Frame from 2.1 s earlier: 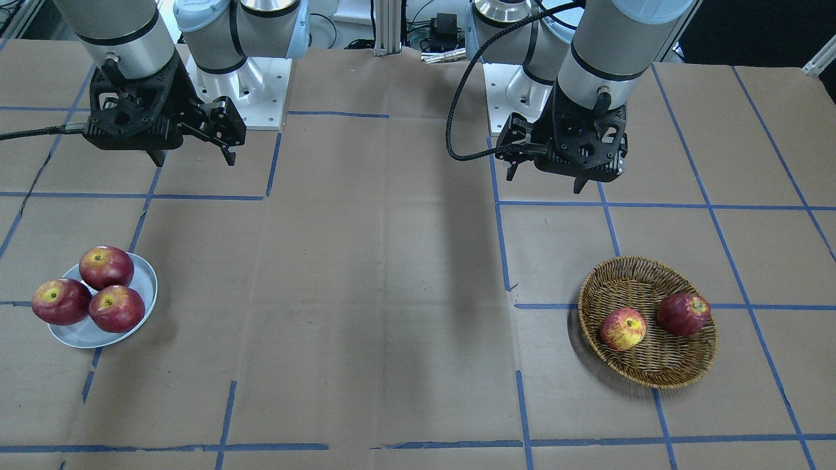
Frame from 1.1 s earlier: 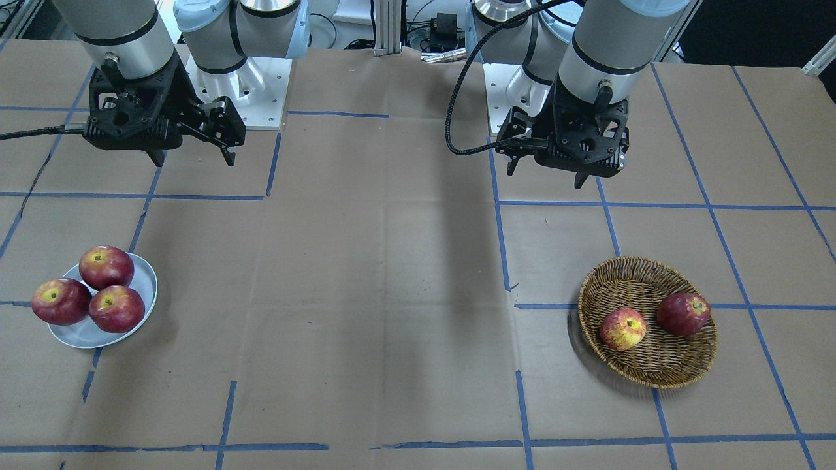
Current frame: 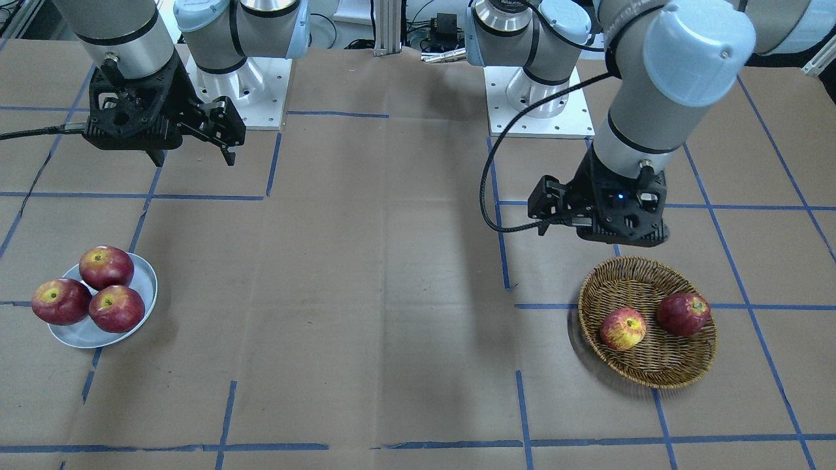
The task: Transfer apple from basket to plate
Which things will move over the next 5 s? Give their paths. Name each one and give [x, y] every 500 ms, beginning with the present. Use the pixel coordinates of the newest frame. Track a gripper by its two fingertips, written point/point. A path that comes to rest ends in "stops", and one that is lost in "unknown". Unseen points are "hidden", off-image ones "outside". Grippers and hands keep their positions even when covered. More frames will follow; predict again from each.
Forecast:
red-yellow apple: [623, 329] [623, 329] [623, 329] [623, 329] [623, 329] [625, 329] [613, 327] [514, 314] [416, 302] [400, 300] [387, 297]
robot's left gripper: [616, 253]/[557, 248] [637, 294]/[581, 289] [668, 332]/[614, 322] [661, 335]/[612, 325] [644, 336]/[598, 326] [640, 339]/[599, 331] [617, 323]/[586, 322] [496, 298]/[468, 304] [423, 301]/[396, 309] [408, 301]/[382, 310] [401, 297]/[374, 306]

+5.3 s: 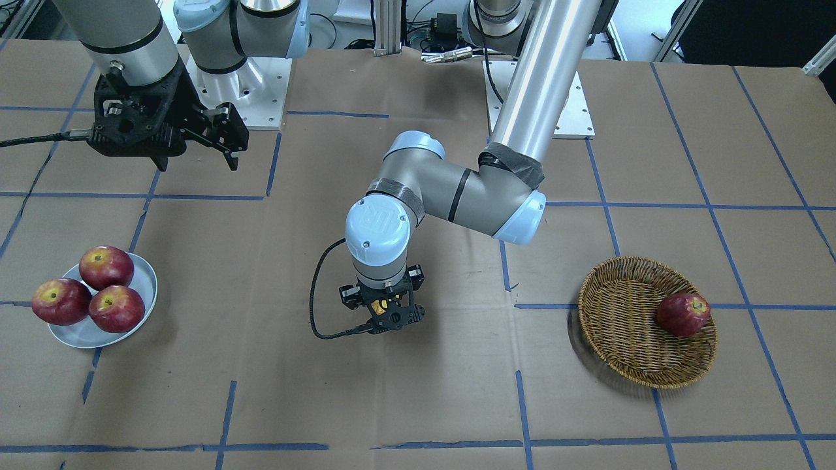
red-yellow apple: [380, 296] [380, 294] [380, 292] [380, 292] [380, 292] [380, 292] [380, 292] hidden hidden hidden [353, 289]
robot's left gripper: [398, 296]/[372, 304] [397, 295]/[367, 304] [406, 292]/[361, 305] [472, 293]/[419, 301] [585, 247]/[524, 250] [610, 210]/[543, 208] [605, 205]/[540, 202] stops
robot's right gripper: [233, 165]/[169, 165] [234, 177]/[170, 178] [235, 193]/[172, 193] [239, 200]/[175, 201] [265, 213]/[203, 213] [347, 245]/[290, 243] [390, 281]/[337, 279] [401, 293]/[352, 293] [405, 296]/[358, 296] [400, 296]/[360, 296] [392, 297]/[364, 297]

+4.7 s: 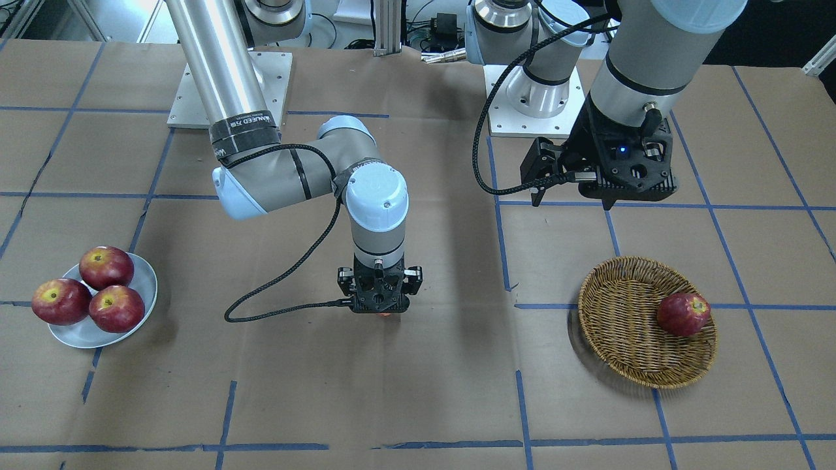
red-yellow apple: [381, 295] [333, 284] [281, 273] [180, 262] [80, 250] [67, 256] [71, 265] [75, 275] stops
robot's right gripper: [396, 297]/[365, 297] [385, 293]/[356, 293] [293, 272]/[259, 273] [152, 256]/[114, 263] [89, 249]/[53, 258] [89, 269]/[54, 278] [93, 273]/[58, 281] [95, 275]/[58, 284] [101, 271]/[42, 286] [117, 260]/[53, 276] [181, 177]/[118, 187]

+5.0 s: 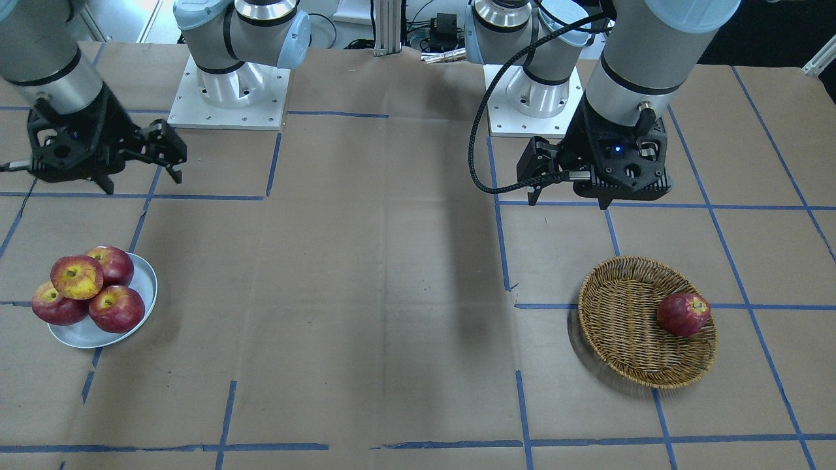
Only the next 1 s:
robot's right gripper: [178, 180]/[115, 190] [239, 137]/[177, 138] [232, 135]/[168, 134]

